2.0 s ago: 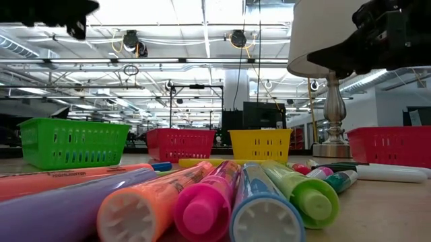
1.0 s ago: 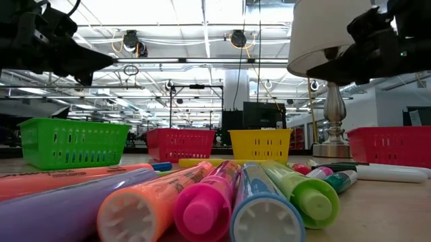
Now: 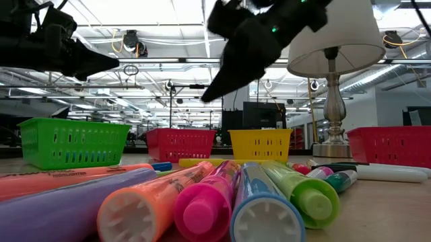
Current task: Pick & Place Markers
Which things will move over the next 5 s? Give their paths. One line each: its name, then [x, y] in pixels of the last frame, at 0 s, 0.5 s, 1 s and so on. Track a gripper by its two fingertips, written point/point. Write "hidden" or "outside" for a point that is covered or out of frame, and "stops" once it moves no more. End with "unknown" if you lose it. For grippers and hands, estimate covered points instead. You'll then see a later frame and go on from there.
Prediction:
robot's right gripper: [199, 109]/[199, 109] [200, 152]/[199, 149] [205, 161]/[204, 157] [204, 181]/[202, 176] [201, 180]/[200, 179] [186, 138]/[186, 138] [201, 149]/[199, 147] [194, 153]/[189, 149] [201, 171]/[193, 168] [211, 201]/[208, 199] [198, 174]/[196, 172]

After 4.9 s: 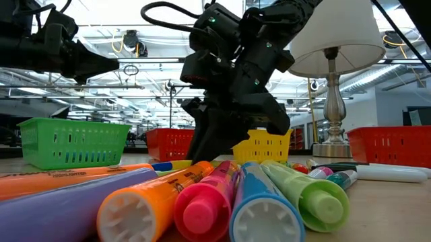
yellow highlighter: [215, 165] [216, 142] [231, 67] [253, 71] [261, 115] [262, 143] [261, 155] stops
robot's left gripper: [120, 65]/[119, 65] [119, 64]/[119, 63] [119, 64]/[119, 63] [119, 66]/[119, 66] [119, 71]/[118, 70] [119, 71]/[118, 70] [119, 70]/[118, 69] [119, 70]/[118, 69] [119, 71]/[119, 70] [120, 70]/[120, 68] [116, 54]/[116, 52]
robot's right gripper: [200, 181]/[198, 180] [192, 152]/[191, 151] [211, 38]/[209, 37] [240, 76]/[238, 75] [261, 135]/[259, 134] [261, 150]/[252, 147] [257, 43]/[250, 43] outside outside [333, 18]/[332, 18] [334, 21]/[333, 21]

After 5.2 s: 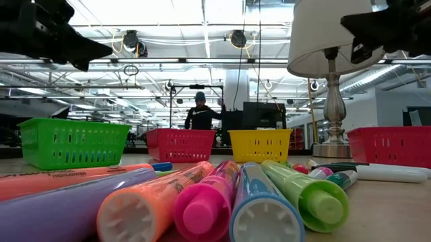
robot's left gripper: [112, 51]/[112, 51] [111, 61]/[111, 61] [113, 62]/[113, 61] [114, 60]/[113, 59] [114, 56]/[114, 55] stops
robot's right gripper: [347, 18]/[347, 18] [350, 31]/[350, 31] [350, 30]/[350, 30] [346, 42]/[346, 42] [338, 26]/[338, 26] [306, 65]/[306, 65] [339, 105]/[337, 106] [346, 126]/[337, 128] [350, 155]/[342, 156] [361, 173]/[353, 172] [365, 201]/[359, 197]

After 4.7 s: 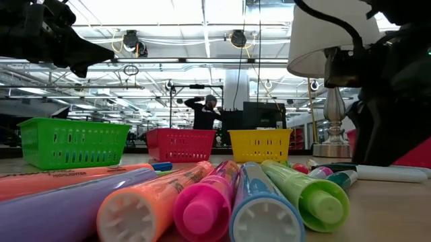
white marker with black cap: [383, 169] [380, 169] [365, 157] [360, 97] [371, 70] [399, 93] [399, 111] [399, 127] [399, 160] stops
robot's right gripper: [361, 196]/[353, 191] [363, 200]/[361, 199] [337, 165]/[335, 164] [314, 71]/[313, 72] [369, 83]/[367, 84] [395, 109]/[391, 108] [397, 122]/[393, 121] [393, 123]/[384, 121] [373, 105]/[364, 103] outside outside

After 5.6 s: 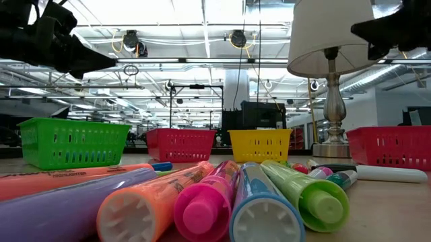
orange highlighter: [67, 180] [67, 180] [67, 180] [67, 180] [67, 180] [67, 180] [67, 180] [60, 179] [55, 177] [54, 177] [58, 179]
white marker with blue cap: [111, 171] [111, 171] [111, 171] [111, 171] [111, 171] [111, 171] [111, 171] [109, 171] [92, 170] [75, 169] [64, 169]
robot's left gripper: [116, 63]/[116, 63] [116, 65]/[116, 64] [116, 67]/[116, 66] [122, 46]/[122, 45] [124, 35]/[124, 33] [87, 53]/[86, 50] [90, 122]/[92, 95] [28, 186]/[15, 186] [33, 182]/[17, 178] [19, 112]/[3, 107] [9, 168]/outside
robot's right gripper: [357, 27]/[357, 27] [354, 38]/[354, 38] [354, 40]/[354, 40] [354, 32]/[354, 32] [354, 32]/[354, 32] [354, 23]/[354, 23] stops

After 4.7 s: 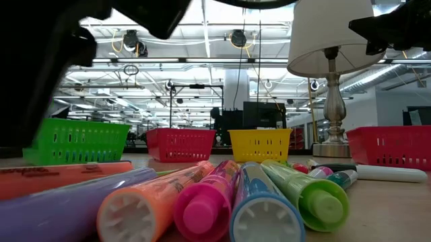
orange highlighter: [55, 177] [61, 180] [64, 181] [74, 109] [135, 36] [128, 32] [87, 34] [106, 64] [95, 95] [83, 112] [71, 128]
green plastic basket: [74, 143] [74, 143] [74, 143] [74, 143] [74, 143] [74, 143] [74, 143] [74, 143] [74, 143] [69, 143] [65, 143]
robot's left gripper: [18, 146]/[2, 145] [10, 197]/outside [7, 221]/outside [34, 132]/[30, 130] [131, 29]/[131, 26] [135, 40]/[135, 41] [90, 39]/[90, 39] [104, 70]/[100, 70] [90, 99]/[83, 99] [69, 115]/[60, 115] [54, 133]/[45, 133]
robot's right gripper: [355, 25]/[355, 25] [355, 25]/[355, 25] [355, 25]/[355, 25] [355, 26]/[355, 26] [355, 26]/[355, 26] [357, 24]/[357, 24] [357, 28]/[357, 28] [357, 19]/[357, 19] [358, 16]/[358, 16] stops

